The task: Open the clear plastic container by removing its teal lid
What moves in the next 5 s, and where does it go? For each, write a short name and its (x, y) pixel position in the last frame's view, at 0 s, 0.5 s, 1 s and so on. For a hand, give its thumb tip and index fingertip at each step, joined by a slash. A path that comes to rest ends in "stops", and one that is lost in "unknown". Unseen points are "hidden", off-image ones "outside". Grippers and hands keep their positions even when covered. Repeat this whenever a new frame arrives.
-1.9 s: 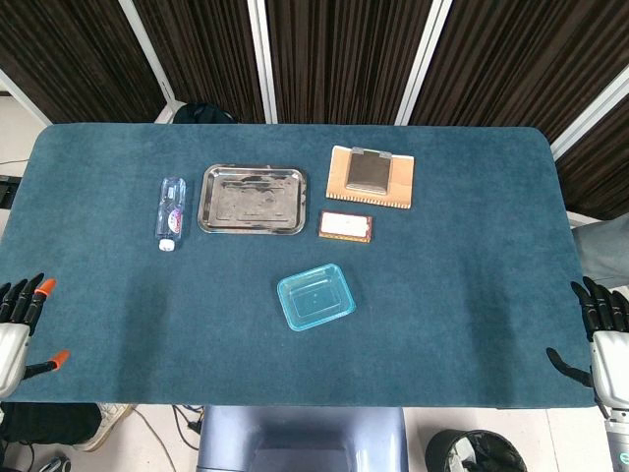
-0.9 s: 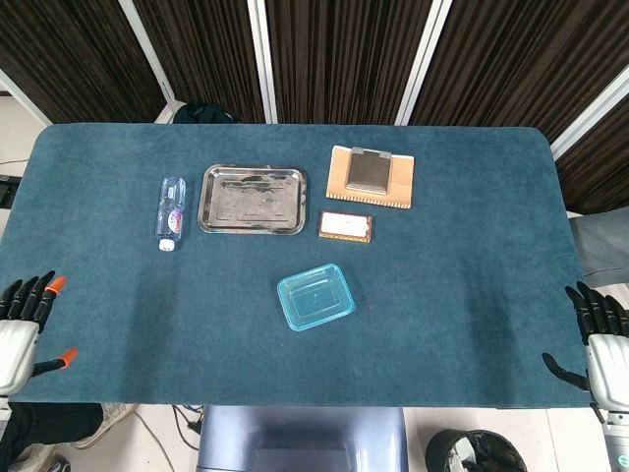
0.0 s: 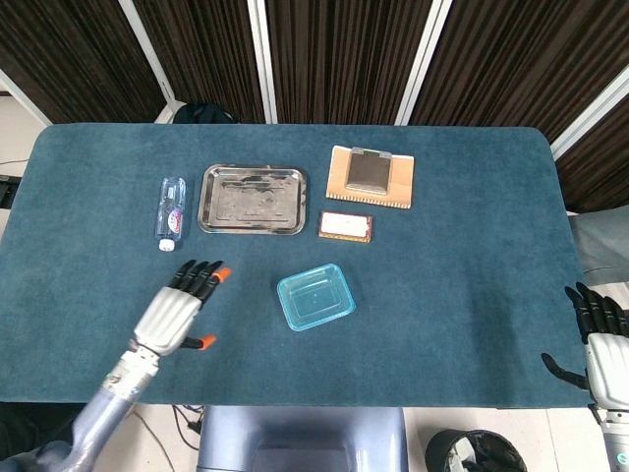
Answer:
clear plastic container: (316, 298) (316, 298) (316, 298) (319, 287) (315, 277) (313, 277) (313, 277) (315, 276) (326, 273) (328, 280) (328, 294)
teal plastic lid: (316, 297) (316, 297) (316, 297) (319, 286) (315, 276) (313, 276) (313, 276) (316, 275) (327, 271) (329, 279) (329, 293)
left robot hand: (214, 337)/(229, 269) (266, 340)/(283, 274) (293, 337)/(309, 275) (300, 320)/(313, 256) (294, 299)/(299, 235) (290, 301)/(296, 238) (295, 301)/(305, 238) (301, 299)/(311, 236) (314, 296)/(323, 233) (311, 301)/(328, 244) (309, 314)/(332, 258)
right robot hand: (542, 354)/(565, 287) (543, 353)/(566, 287) (542, 355)/(564, 288) (539, 356)/(561, 290) (536, 358)/(557, 290) (536, 359)/(556, 292) (536, 358)/(556, 291) (537, 358)/(558, 291) (534, 359)/(554, 292) (523, 361)/(538, 293) (480, 363)/(487, 295)

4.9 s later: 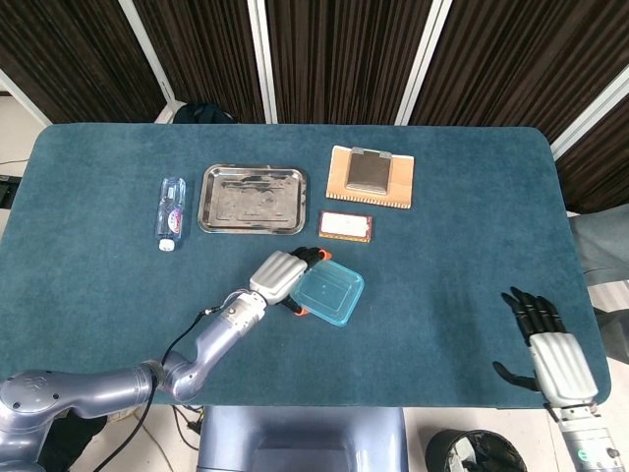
clear plastic container: (326, 291) (335, 305) (344, 316) (351, 320) stops
teal plastic lid: (327, 290) (336, 304) (345, 315) (352, 319) stops
left robot hand: (308, 312)/(330, 256) (316, 324)/(341, 269) (326, 334)/(350, 279) (333, 338)/(358, 284) stops
right robot hand: (493, 363)/(502, 294) (426, 365)/(427, 299) (398, 364)/(399, 299) (380, 365)/(384, 301) (369, 363)/(374, 300) (361, 361)/(369, 298) (363, 358)/(375, 293) (368, 355)/(380, 291) (373, 354)/(384, 291) stops

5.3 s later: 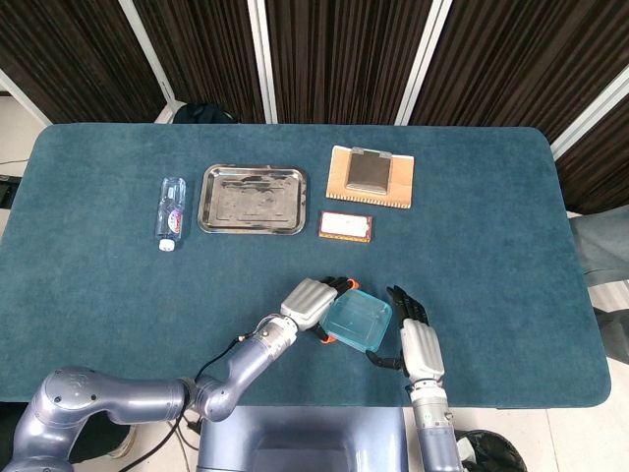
teal plastic lid: (356, 319) (358, 315) (357, 317) (360, 322) (358, 317) (359, 314) (361, 307) (368, 294) (381, 283) (402, 263) (420, 243)
left robot hand: (334, 338)/(358, 285) (338, 335)/(359, 281) (337, 336)/(360, 282) (340, 345)/(362, 291) (341, 340)/(362, 286) (336, 338)/(359, 280) (329, 332)/(356, 270) (316, 313)/(340, 247) (299, 302)/(320, 232) (270, 295)/(288, 222) (240, 302)/(255, 228)
right robot hand: (367, 351)/(387, 288) (368, 347)/(387, 281) (366, 349)/(379, 283) (370, 350)/(381, 276) (367, 344)/(377, 286) (372, 341)/(373, 314) (377, 333)/(377, 316) (382, 309)/(383, 299) (388, 292)/(390, 284) (415, 264)/(433, 220) (449, 257)/(472, 200)

